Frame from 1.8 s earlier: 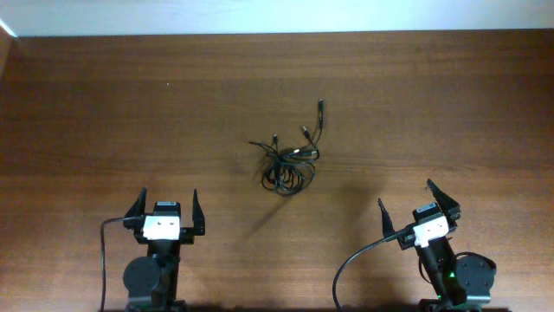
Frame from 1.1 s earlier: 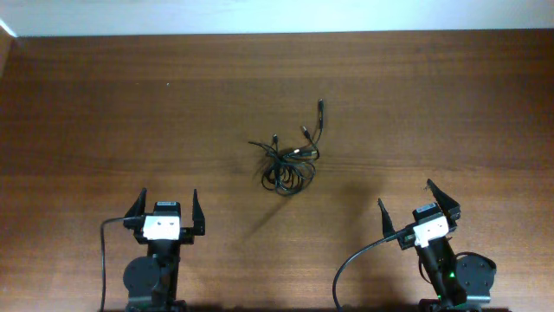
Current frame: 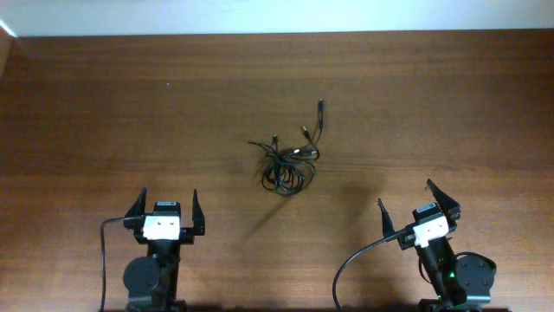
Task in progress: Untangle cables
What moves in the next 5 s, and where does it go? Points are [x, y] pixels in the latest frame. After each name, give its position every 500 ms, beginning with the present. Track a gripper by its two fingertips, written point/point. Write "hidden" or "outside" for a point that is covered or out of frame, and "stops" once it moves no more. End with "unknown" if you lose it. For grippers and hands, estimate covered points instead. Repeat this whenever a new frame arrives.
robot's left gripper: [146, 190]/[194, 191] [146, 190]/[194, 191] [146, 190]/[194, 191] [146, 190]/[194, 191] [146, 190]/[194, 191] [146, 190]/[194, 191] [146, 190]/[194, 191] [134, 175]/[186, 176] [149, 103]/[199, 114] [157, 104]/[204, 116] [190, 90]/[236, 107]
robot's right gripper: [382, 200]/[427, 181] [382, 200]/[427, 181] [382, 200]/[427, 181] [382, 200]/[427, 181] [382, 200]/[427, 181] [382, 200]/[427, 181] [382, 200]/[427, 181] [382, 200]/[427, 181] [379, 201]/[423, 181] [376, 201]/[417, 180] [388, 157]/[427, 148]

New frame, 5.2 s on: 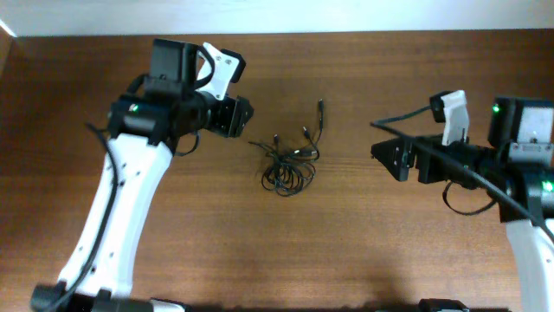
thin black cable: [285, 167] [285, 167] [282, 171] [279, 111] [282, 114] [274, 117] [271, 110] [266, 102] [258, 100] [266, 120] [294, 135]
black cable with thick plug: [295, 162] [295, 162] [294, 165] [291, 118] [287, 124] [280, 125] [318, 125] [365, 128] [386, 136] [360, 156] [379, 173]
black cable with silver plugs: [291, 167] [291, 167] [289, 172] [282, 121] [283, 125] [275, 127] [280, 122] [286, 118] [292, 127] [288, 146] [299, 151]
robot's left gripper: [226, 102]/[251, 112] [244, 148]/[268, 138] [262, 151]/[262, 151] [280, 84]/[280, 84] [284, 76]/[284, 76] [284, 75]/[285, 74] [240, 71]/[240, 71] [194, 72]/[194, 72] [150, 64]/[150, 64] [193, 87]/[220, 87] [272, 90]/[294, 102]
robot's right gripper: [375, 148]/[408, 145] [370, 145]/[400, 146] [370, 145]/[401, 146] [371, 134]/[400, 144] [302, 121]/[328, 126] [276, 137]/[293, 137] [366, 120]/[366, 120] [450, 140]/[450, 140] [494, 160]/[494, 160] [417, 138]/[446, 149] [401, 138]/[435, 150]

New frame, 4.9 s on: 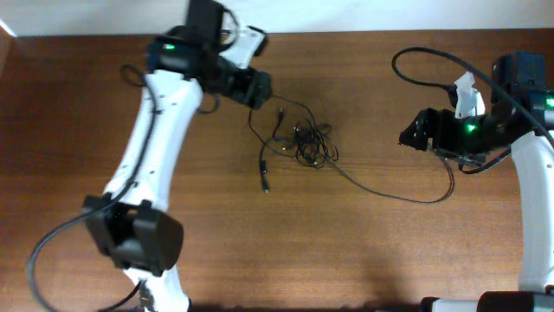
thin black cable: [293, 134] [294, 136] [304, 141] [311, 117] [311, 100] [291, 94] [258, 89] [279, 90] [265, 91] [197, 96] [183, 105]
black cable with thick plug: [379, 173] [379, 173] [383, 175] [374, 154] [364, 140] [345, 137] [315, 134] [331, 133] [319, 132] [263, 126] [251, 126]
black cable with silver plugs: [299, 151] [299, 151] [306, 153] [310, 133] [312, 120] [297, 116] [264, 110] [285, 110] [269, 109] [208, 110] [195, 117]
robot's left gripper: [245, 81]/[273, 94] [297, 128]/[309, 135] [302, 134]/[315, 141] [309, 105]/[309, 105] [316, 93]/[316, 93] [292, 86]/[292, 86] [218, 81]/[218, 81] [280, 87]/[280, 87] [269, 69]/[269, 69] [181, 76]/[207, 73] [182, 79]/[194, 76]
robot's right gripper: [401, 138]/[435, 150] [402, 139]/[435, 150] [402, 139]/[435, 150] [374, 127]/[405, 133] [324, 104]/[341, 107] [343, 104]/[343, 104] [397, 111]/[409, 115] [297, 101]/[318, 105] [299, 106]/[300, 107] [390, 111]/[390, 111] [376, 119]/[390, 123]

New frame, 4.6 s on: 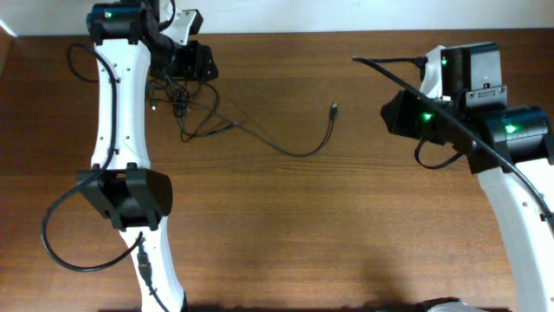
thin black cable: [179, 97] [184, 108] [190, 118] [231, 90] [276, 60] [294, 70] [292, 78] [249, 104] [225, 105] [225, 105] [230, 103]
black cable with thick plug: [248, 124] [251, 127] [254, 130] [271, 113] [289, 95] [301, 105] [296, 115] [263, 147] [249, 146] stops
black cable with silver plugs: [192, 110] [197, 119] [201, 128] [239, 102] [281, 75] [302, 89] [302, 96] [251, 126] [227, 111] [227, 111] [232, 111]
robot's left gripper: [195, 74]/[218, 74] [184, 88]/[196, 85] [197, 116]/[197, 116] [275, 58]/[275, 58] [292, 21]/[292, 21] [316, 30]/[316, 30] [308, 20]/[308, 20] [238, 47]/[246, 47] [224, 51]/[247, 55] [228, 92]/[240, 92] [237, 108]/[243, 108]
robot's right gripper: [383, 112]/[392, 114] [375, 122]/[390, 126] [375, 122]/[390, 126] [371, 117]/[385, 121] [313, 80]/[327, 82] [297, 69]/[310, 71] [316, 88]/[316, 88] [411, 115]/[411, 115] [381, 126]/[381, 126] [370, 126]/[384, 130] [369, 127]/[385, 131]

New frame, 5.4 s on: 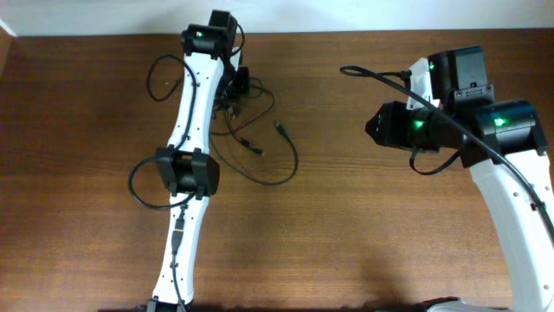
thin black cable: [237, 98] [267, 80] [260, 96] [269, 94] [269, 82] [270, 82] [223, 91] [160, 103] [73, 138] [76, 215] [93, 220]
black cable with thick plug: [248, 144] [264, 127] [264, 133] [270, 132] [263, 120] [295, 119] [324, 124] [352, 130] [364, 133] stops
black cable with silver plugs: [241, 113] [274, 88] [270, 110] [282, 108] [277, 94] [327, 111] [353, 123] [371, 134] [379, 139] stops
robot's left gripper: [240, 100]/[240, 100] [276, 67]/[276, 67] [276, 87]/[276, 87] [287, 85]/[287, 85] [295, 69]/[295, 69] [223, 54]/[223, 54] [127, 60]/[127, 60] [119, 60]/[119, 60] [18, 92]/[18, 92] outside outside/[17, 100]
robot's right gripper: [368, 127]/[386, 131] [367, 125]/[386, 129] [360, 123]/[378, 128] [296, 82]/[311, 86] [276, 89]/[288, 93] [329, 113]/[330, 113] [462, 119]/[462, 119] [408, 126]/[408, 126] [408, 128]/[408, 128] [408, 132]/[408, 132] [408, 132]/[408, 132]

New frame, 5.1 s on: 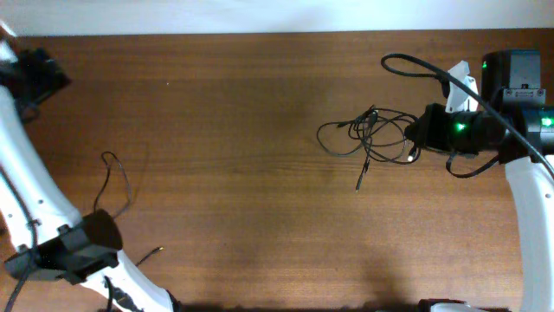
black cable with thick plug: [364, 135] [356, 134] [349, 134] [345, 136] [345, 130] [303, 107] [256, 114] [254, 130] [274, 138] [279, 140] [260, 127]
black cable with silver plugs: [380, 142] [373, 141] [365, 141] [363, 143] [362, 137] [358, 137] [311, 136] [286, 138] [298, 142] [310, 145] [350, 152]
robot's left gripper: [22, 108]/[59, 80] [249, 80]/[274, 82] [336, 98]/[354, 108] [335, 118]/[348, 122] [358, 106]/[358, 106] [309, 78]/[309, 78] [227, 59]/[227, 59] [214, 69]/[214, 69] [278, 91]/[278, 91] [267, 77]/[267, 77] [143, 93]/[143, 93]
robot's right gripper: [408, 132]/[408, 132] [408, 133]/[408, 133] [386, 130]/[386, 130] [380, 124]/[380, 124] [377, 121]/[378, 121] [379, 146]/[380, 147] [388, 143]/[416, 153] [380, 123]/[407, 133] [300, 103]/[323, 111] [289, 120]/[292, 121] [376, 126]/[377, 127]

